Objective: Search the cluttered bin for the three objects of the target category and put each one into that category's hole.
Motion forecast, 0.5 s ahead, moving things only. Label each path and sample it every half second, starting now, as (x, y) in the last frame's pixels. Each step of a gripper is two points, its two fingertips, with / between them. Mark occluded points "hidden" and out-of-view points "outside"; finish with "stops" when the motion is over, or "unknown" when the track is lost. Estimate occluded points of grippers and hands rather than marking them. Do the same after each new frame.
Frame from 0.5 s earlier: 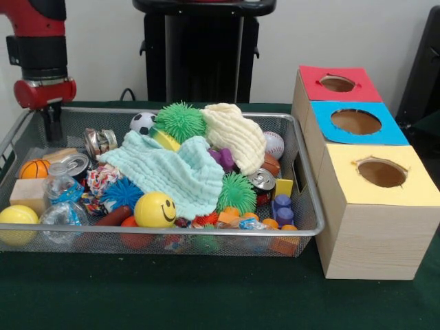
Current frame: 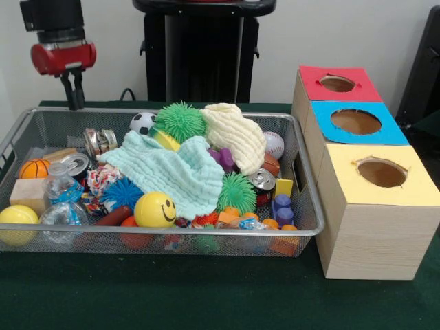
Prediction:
gripper: (72, 121)/(72, 121) (82, 72)/(82, 72)

